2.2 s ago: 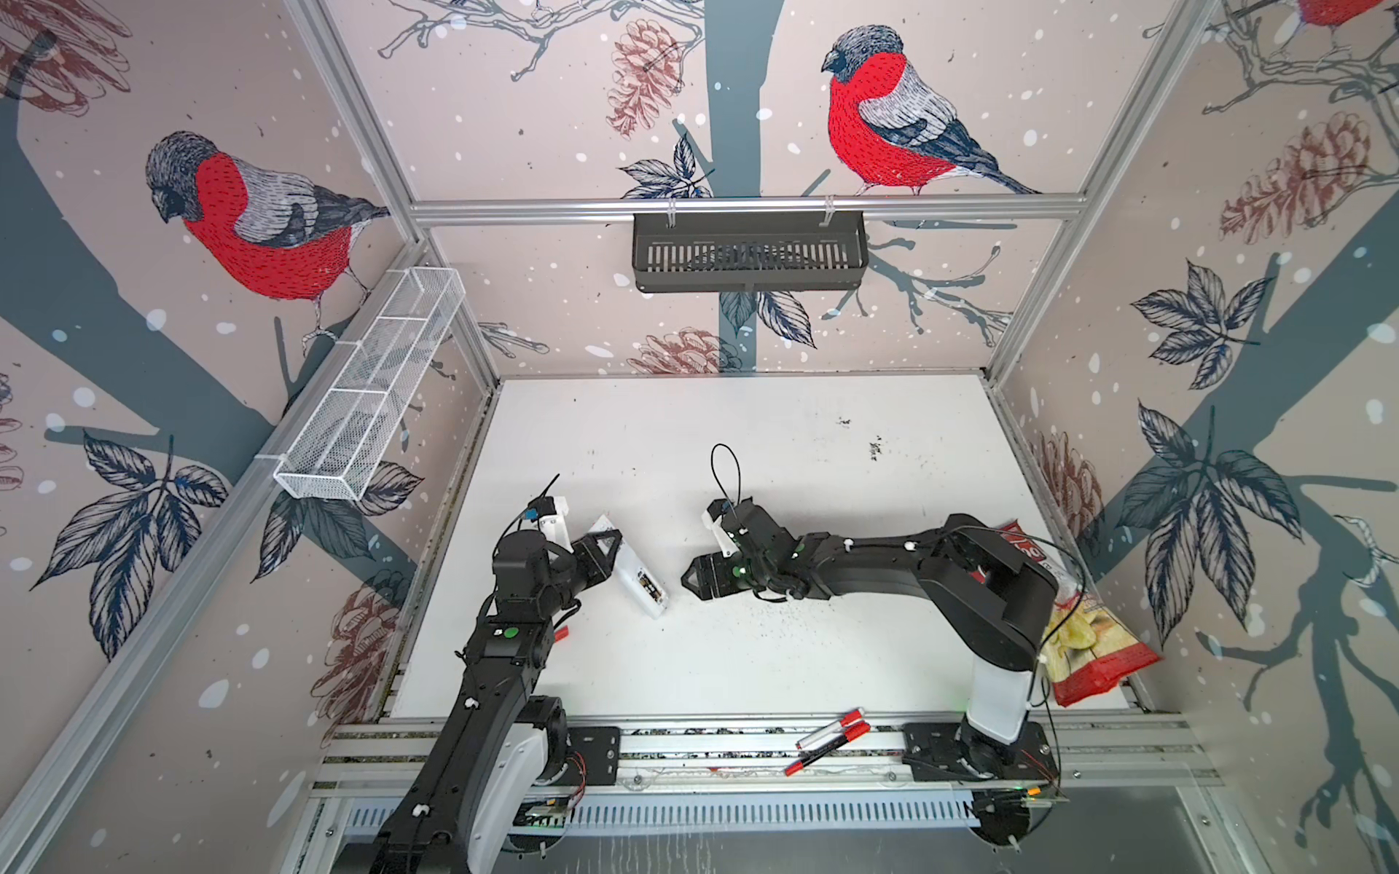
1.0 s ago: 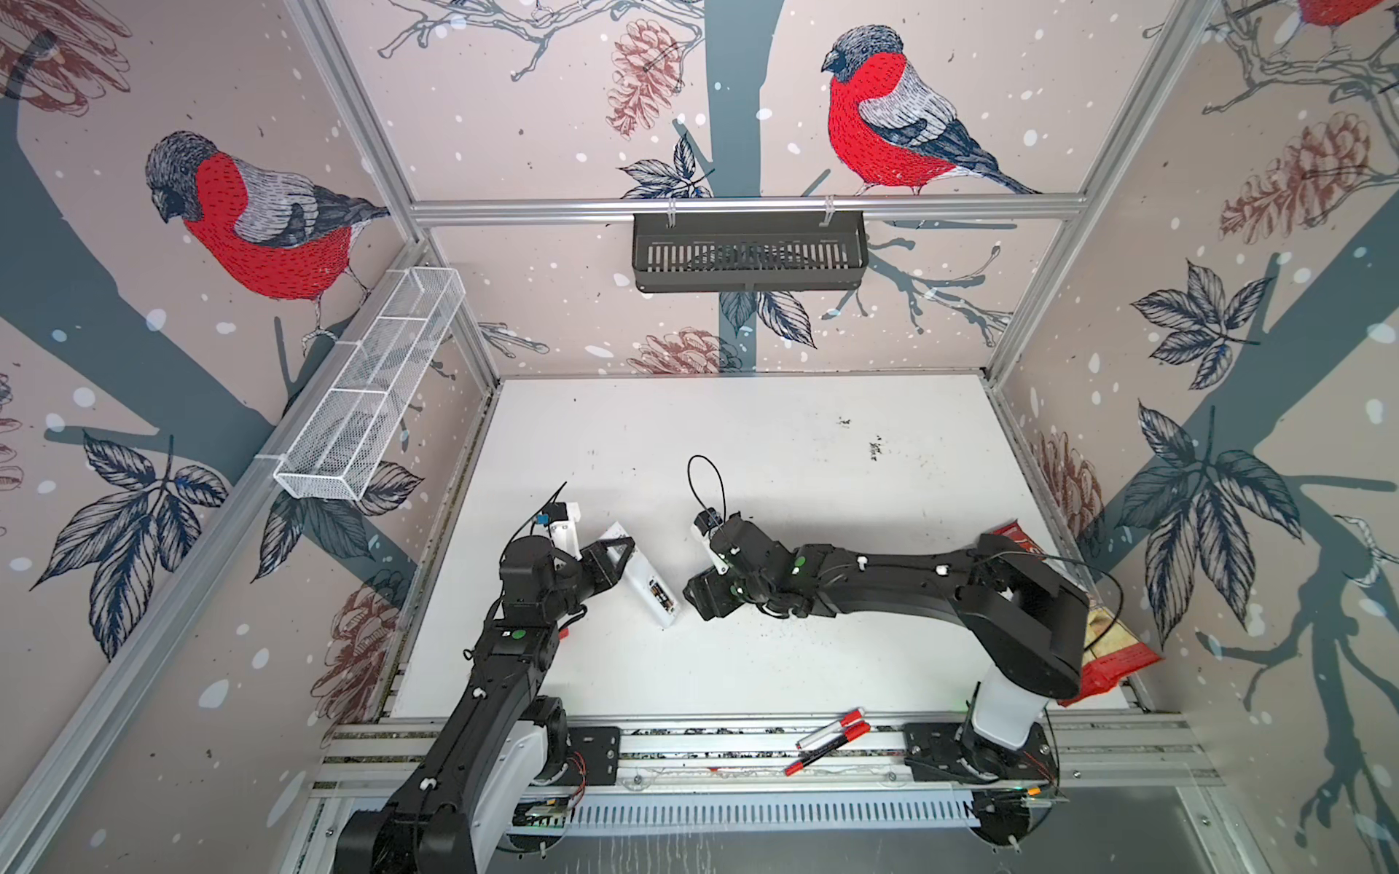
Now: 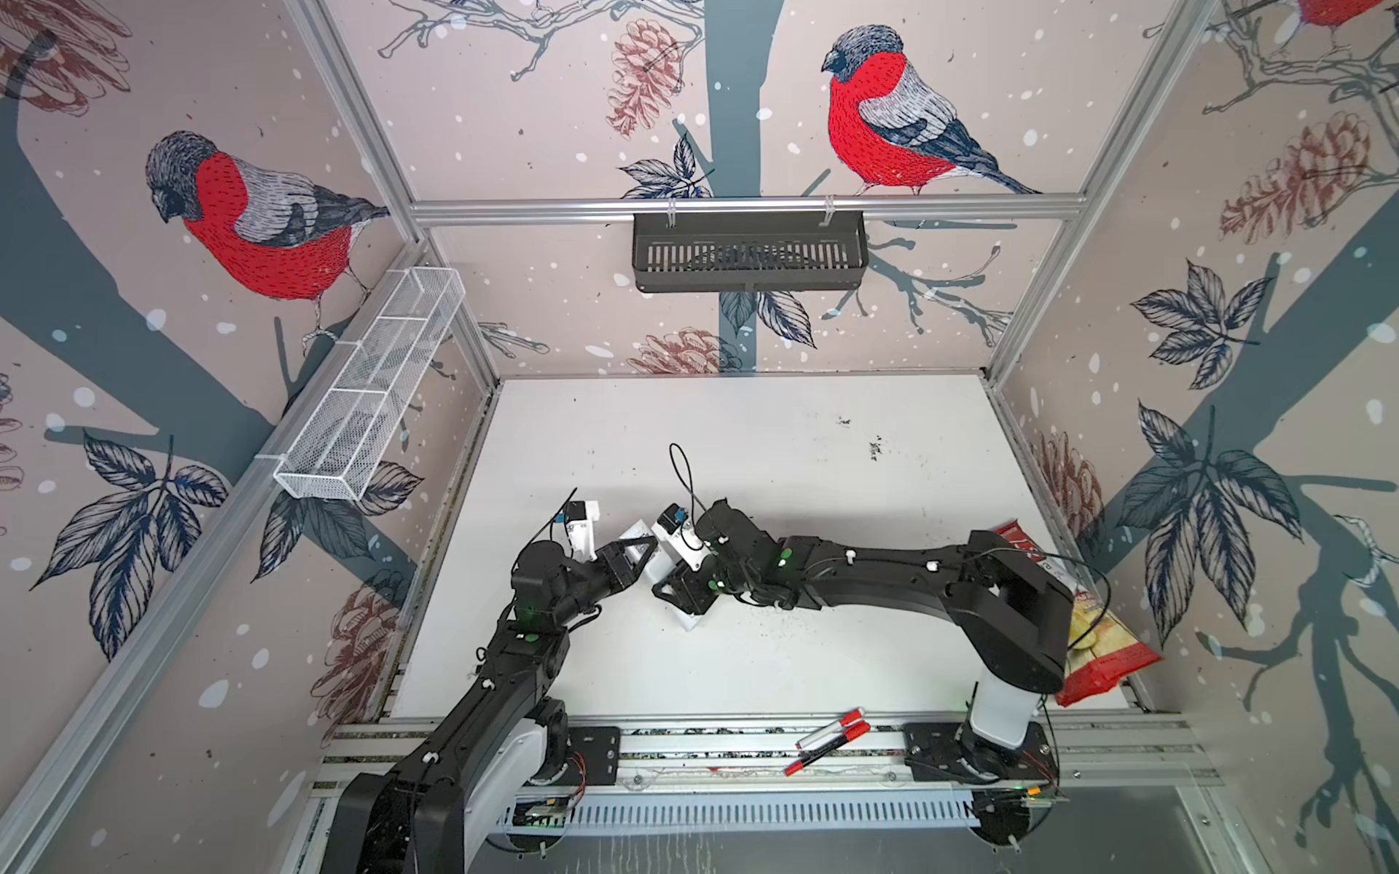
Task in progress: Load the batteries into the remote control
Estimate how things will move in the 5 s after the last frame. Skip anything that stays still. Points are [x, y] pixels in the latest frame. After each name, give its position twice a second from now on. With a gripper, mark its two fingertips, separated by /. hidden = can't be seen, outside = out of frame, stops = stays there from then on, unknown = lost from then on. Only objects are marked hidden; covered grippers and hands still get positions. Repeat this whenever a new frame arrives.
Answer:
white remote control: [667, 575] [715, 574] [763, 572] [766, 572] hidden hidden hidden hidden hidden hidden hidden
small white battery cover: hidden hidden [704, 583] [707, 583] hidden hidden hidden hidden [719, 575] [717, 572] [724, 562]
left gripper: [656, 540]/[640, 568] [657, 532]/[640, 565] [658, 524]/[640, 562] [652, 524]/[637, 562] [645, 524]/[632, 562] [643, 523]/[630, 562] [644, 523]/[631, 562] [651, 527]/[637, 564] [658, 531]/[643, 566] [702, 544]/[689, 562] [717, 548]/[708, 559]
right gripper: [654, 588]/[667, 599] [703, 584]/[718, 600] [752, 581]/[769, 601] [732, 583]/[749, 606] [699, 601]/[717, 623] [694, 597]/[712, 621] [695, 595]/[713, 620] [707, 589]/[725, 617] [719, 583]/[737, 614] [728, 583]/[745, 603] [726, 570]/[739, 594]

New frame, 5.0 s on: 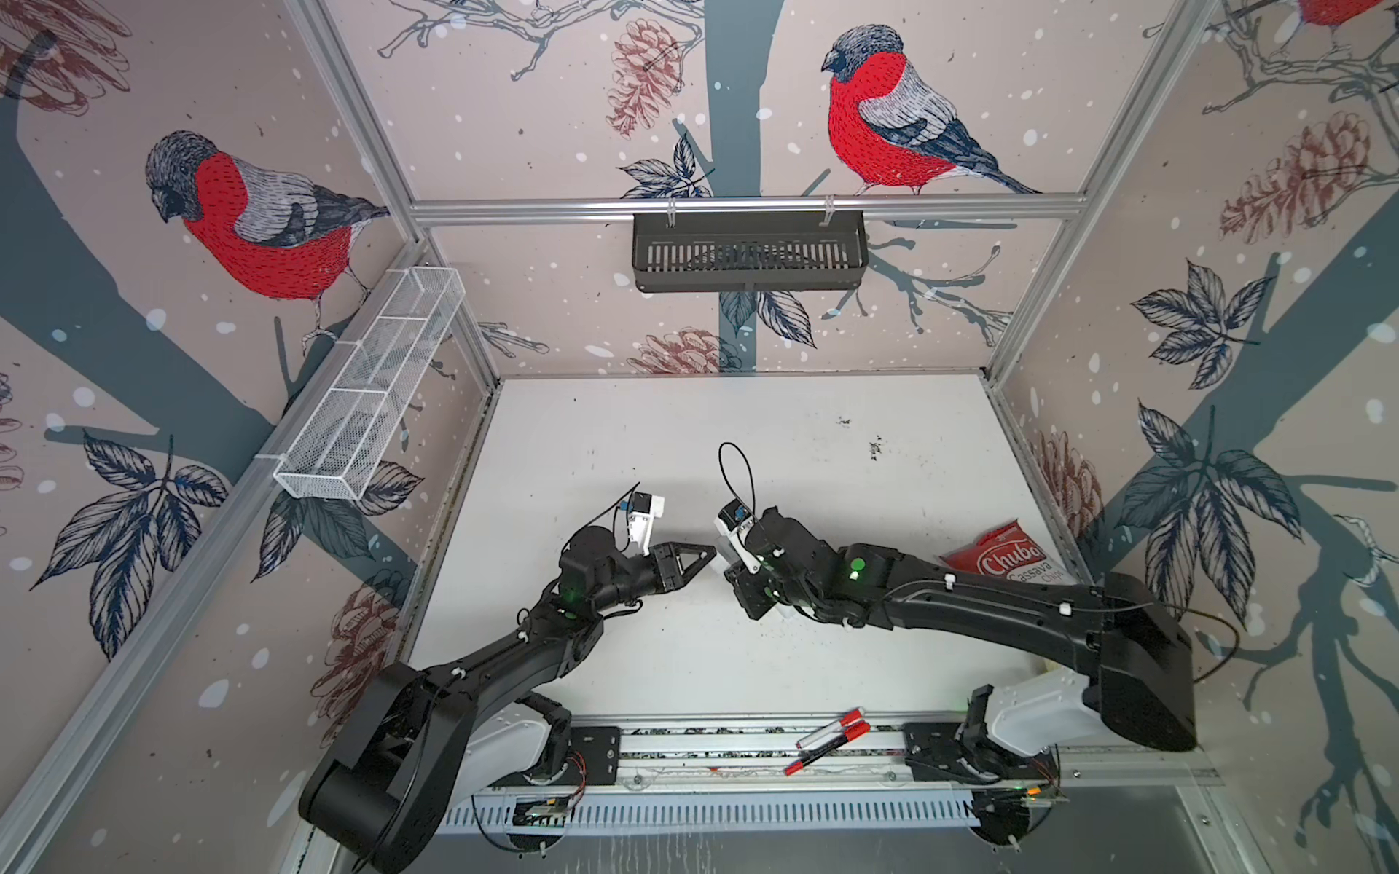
left gripper: [717, 548]/[708, 559] [715, 546]/[708, 557] [724, 551]/[715, 562] [726, 552]/[722, 560] [714, 541]/[708, 556] [685, 530]/[675, 548] [677, 541]/[664, 563] [664, 539]/[653, 568] stops
right gripper: [726, 570]/[739, 594] [713, 575]/[730, 590] [737, 570]/[745, 577] [728, 574]/[736, 582] [726, 581]/[735, 591] [726, 602]/[739, 615] [732, 598]/[746, 610] [725, 594]/[740, 605] [730, 593]/[745, 605] [739, 582]/[753, 597] [736, 577]/[751, 598]

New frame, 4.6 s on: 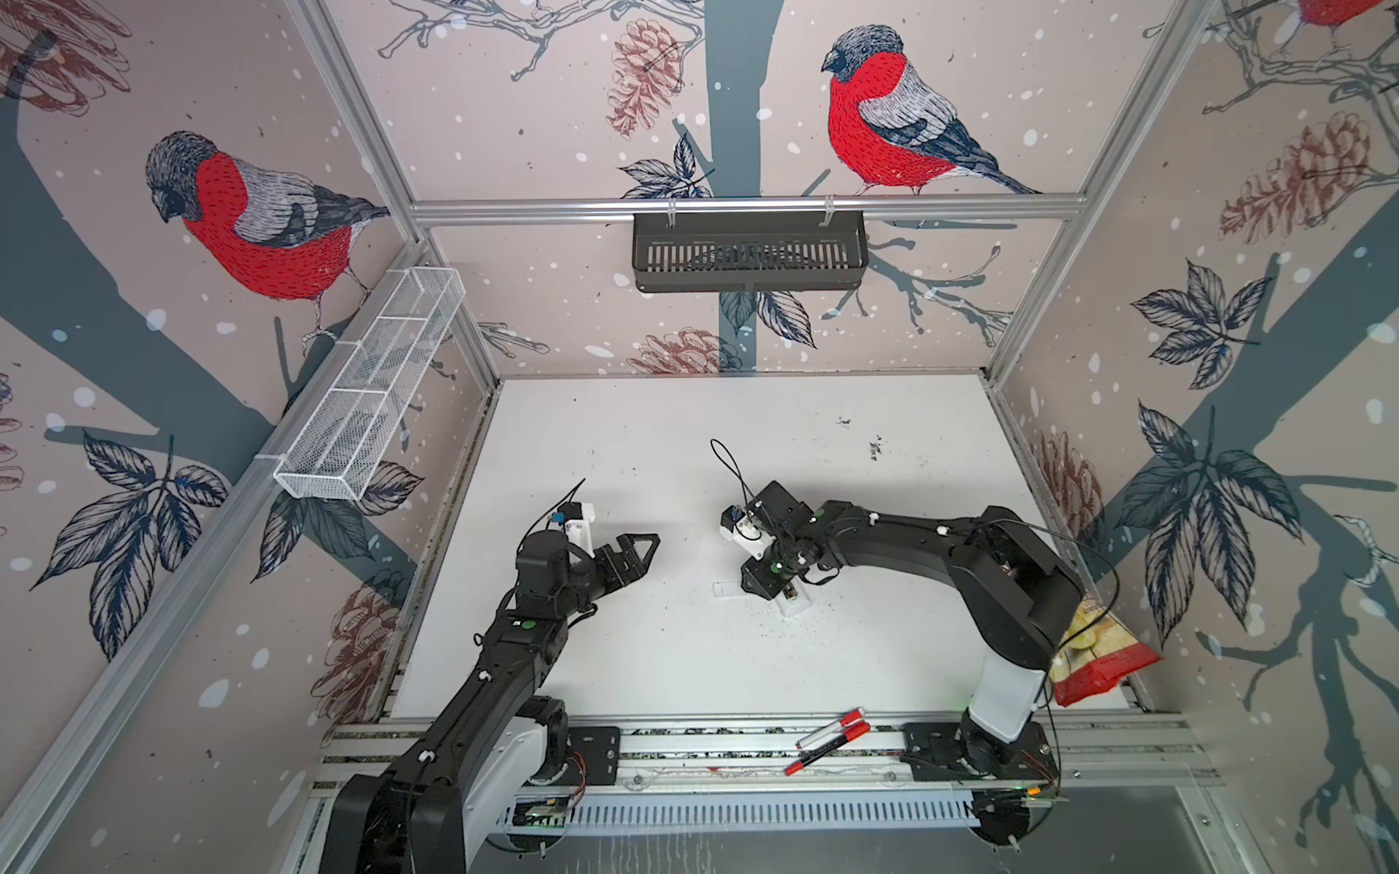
small white battery cover: [726, 588] [726, 588] [728, 603] [736, 583] [743, 564] [738, 555] [734, 548] [735, 541] [744, 553] stops
left gripper: [658, 535]/[647, 568] [658, 533]/[647, 566] [660, 535]/[649, 566] [696, 550]/[689, 570] [732, 564]/[728, 575] [737, 562]/[733, 572] [732, 557]/[728, 566] [732, 550]/[729, 559] [739, 560]/[737, 569] stops
right gripper: [741, 579]/[754, 594] [734, 577]/[750, 599] [730, 583]/[748, 607] [740, 564]/[760, 593] [750, 544]/[772, 579] [741, 539]/[766, 579] [734, 533]/[759, 568] [767, 529]/[791, 563] [764, 526]/[755, 544] [750, 536]/[749, 549] [750, 533]/[752, 545]

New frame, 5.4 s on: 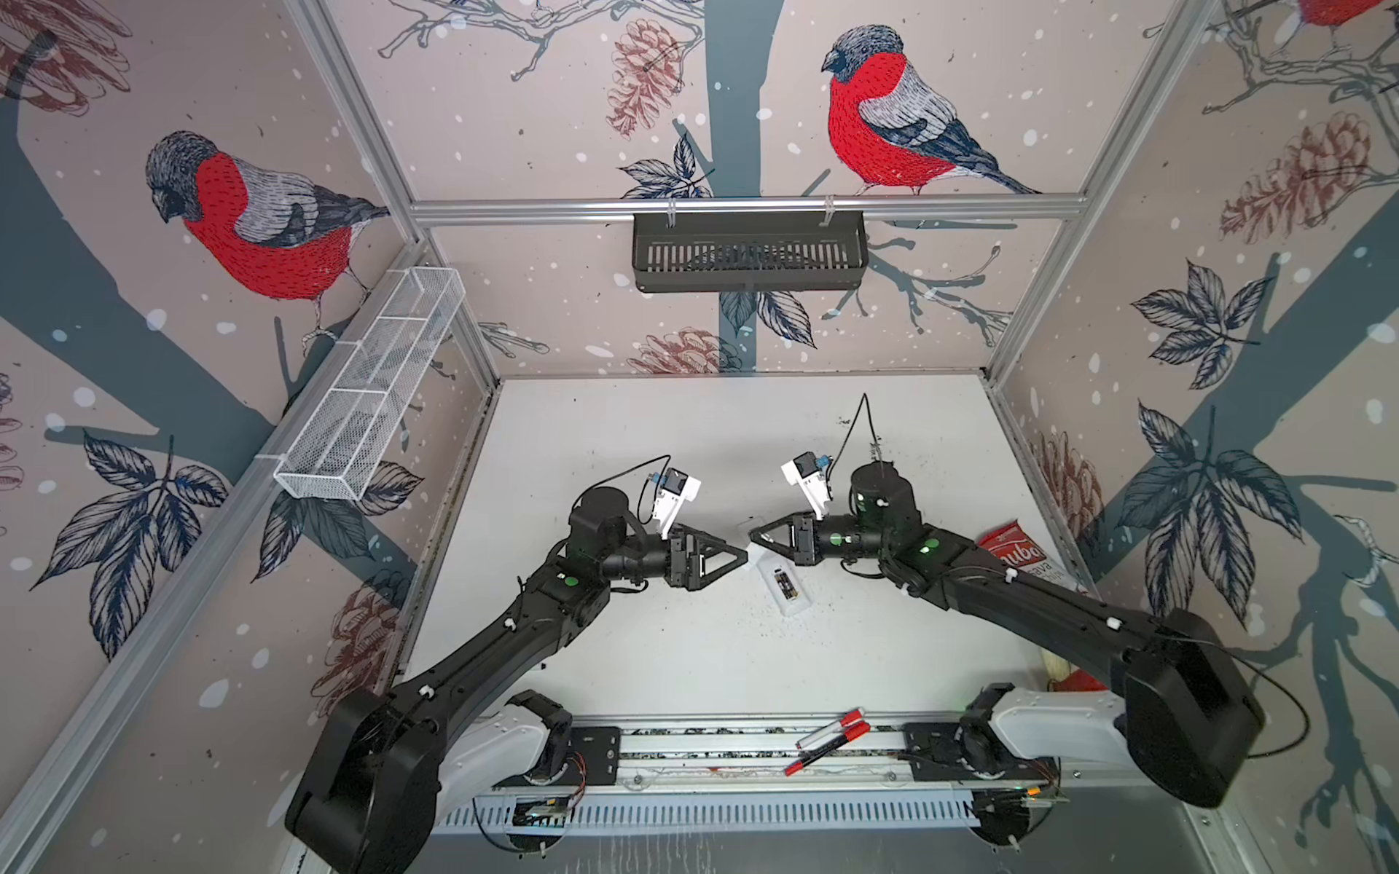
left gripper: [748, 553]/[745, 562] [750, 552]/[757, 562] [752, 551]/[769, 562] [767, 546]/[785, 557] [780, 546]/[794, 557] [765, 549]/[781, 561] [738, 551]/[754, 562] [734, 546]/[741, 553] stops
right gripper: [750, 531]/[754, 542] [769, 527]/[775, 541] [787, 523]/[796, 540] [785, 529]/[796, 544] [783, 521]/[796, 540] [790, 501]/[807, 531] [787, 494]/[808, 534] [748, 522]/[772, 564] [724, 527]/[754, 568] [728, 531]/[754, 570] [730, 531]/[748, 557]

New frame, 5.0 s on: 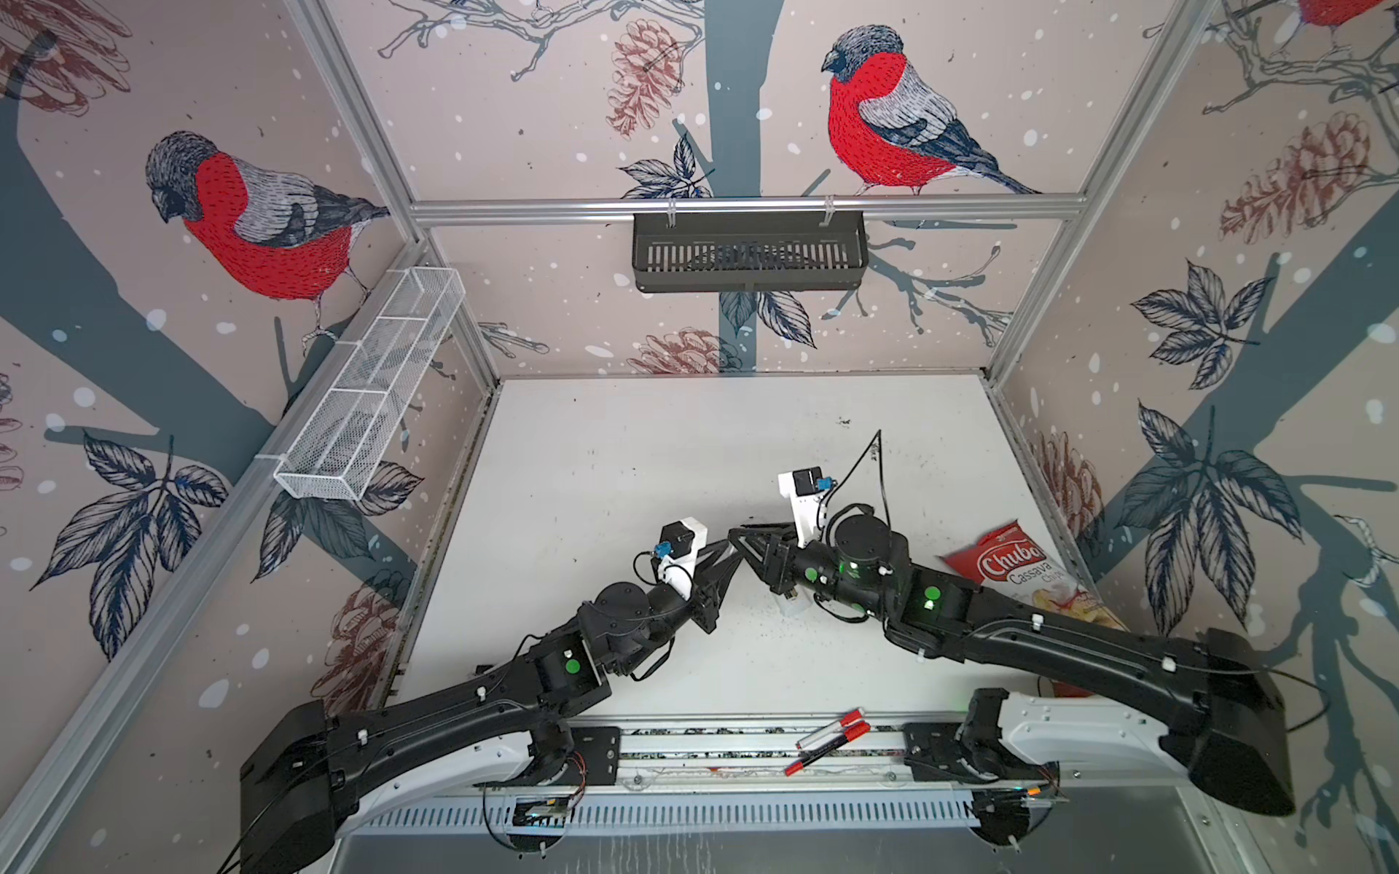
left gripper: [728, 542]/[741, 553] [699, 520]/[743, 544] [748, 522]/[730, 559] [746, 520]/[727, 556] [745, 520]/[726, 555] [745, 522]/[724, 557] stops
right gripper: [730, 531]/[748, 557] [774, 518]/[794, 548] [774, 546]/[789, 570] [772, 563]/[787, 588] [770, 568]/[785, 594] stops

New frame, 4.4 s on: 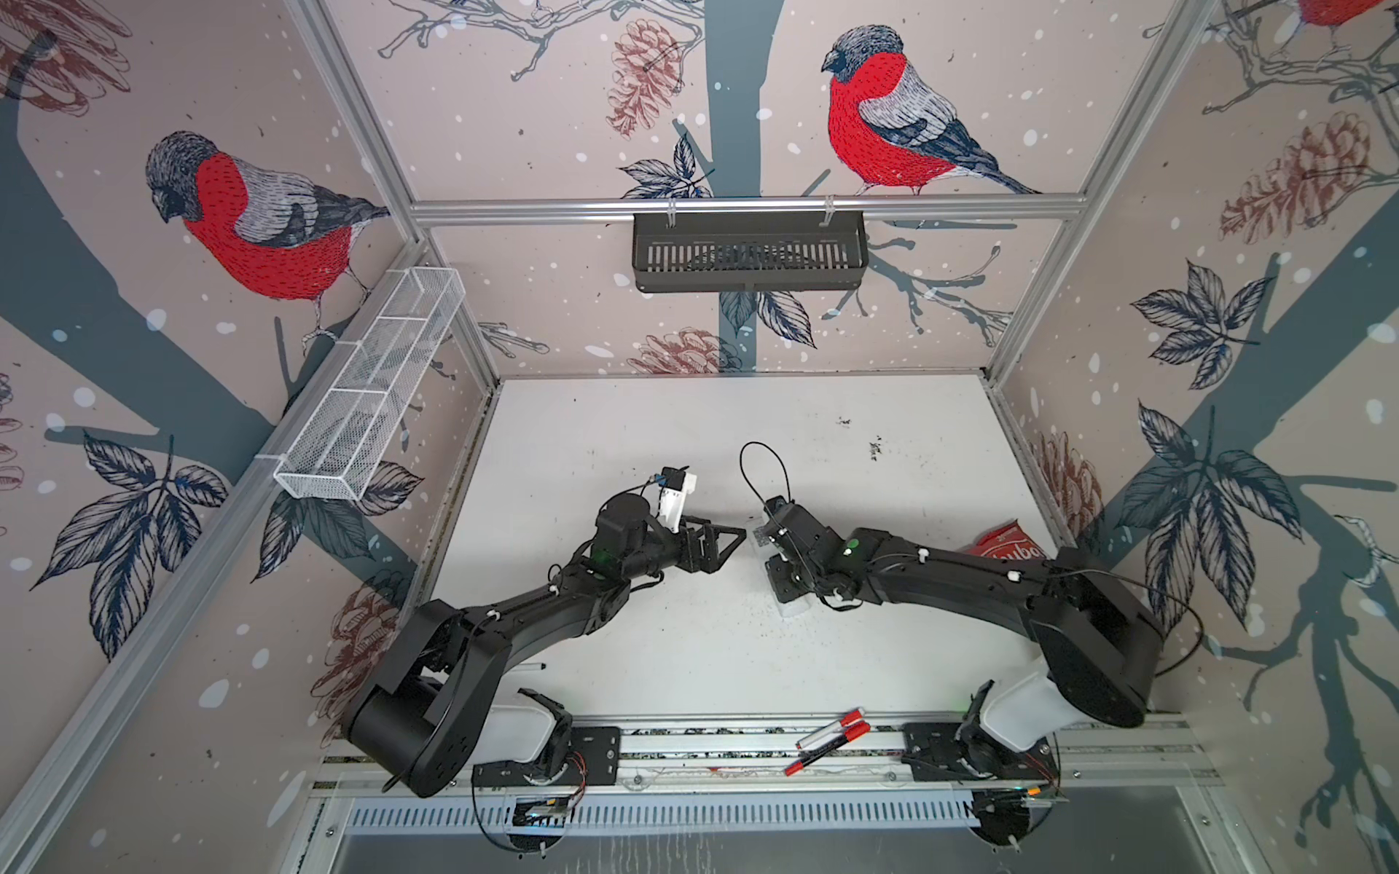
right gripper: [767, 570]/[783, 599] [766, 571]/[781, 600] [765, 573]/[780, 601] [765, 575]/[780, 605] [784, 555]/[793, 583] [793, 525]/[802, 548] [771, 529]/[785, 548] [764, 531]/[782, 550] [790, 544]/[806, 566] [797, 560]/[811, 582] [788, 561]/[798, 583]

